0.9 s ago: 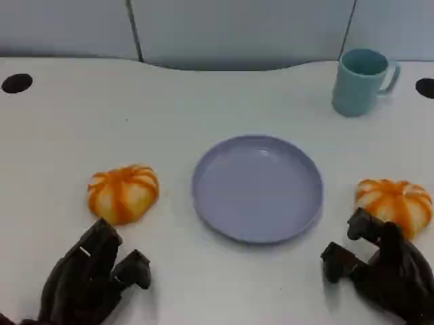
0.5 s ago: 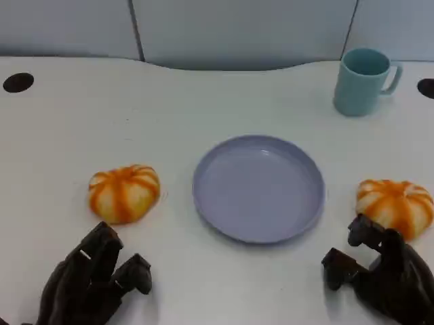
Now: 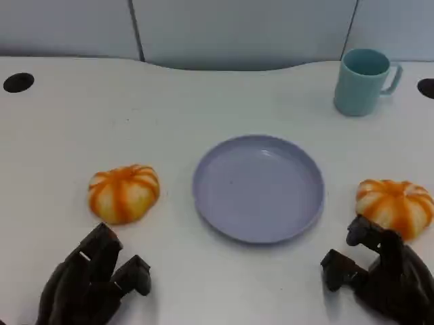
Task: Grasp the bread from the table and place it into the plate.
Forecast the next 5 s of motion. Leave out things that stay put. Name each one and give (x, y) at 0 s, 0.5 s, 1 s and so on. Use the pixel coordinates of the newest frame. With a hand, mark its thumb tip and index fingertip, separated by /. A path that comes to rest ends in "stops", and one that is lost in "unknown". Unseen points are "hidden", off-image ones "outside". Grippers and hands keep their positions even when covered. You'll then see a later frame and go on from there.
orange striped bread roll: (123, 194) (123, 194) (123, 194) (123, 194) (123, 194) (123, 194) (123, 194) (124, 190) (128, 187) (139, 164) (176, 143)
left robot hand: (145, 292)/(113, 267) (149, 267)/(142, 232) (140, 253)/(150, 185) (133, 241)/(149, 165) (127, 232)/(140, 163) (121, 222)/(132, 161) (126, 218)/(135, 172) (126, 214)/(132, 172) (132, 208)/(133, 170) (144, 187)/(144, 145) (177, 168)/(183, 121)
right robot hand: (332, 288)/(351, 242) (337, 263)/(357, 221) (335, 263)/(355, 220) (334, 266)/(351, 223) (332, 271)/(346, 228) (331, 276)/(342, 233) (332, 276)/(342, 234) stops

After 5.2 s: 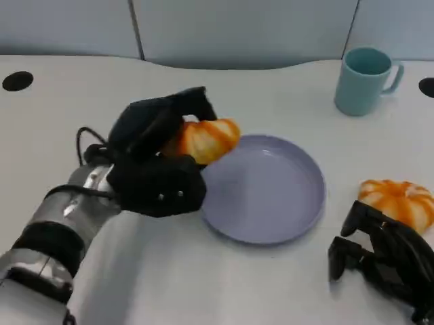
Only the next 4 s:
orange striped bread roll: (203, 142) (237, 166) (237, 179) (231, 189) stops
left robot hand: (201, 167)/(212, 121) (226, 191)/(249, 146) (225, 202)/(254, 162) (224, 205)/(262, 139) (222, 192)/(239, 112) (199, 196)/(202, 153) (170, 244)/(154, 206) (159, 277)/(135, 238) (155, 288)/(130, 249)

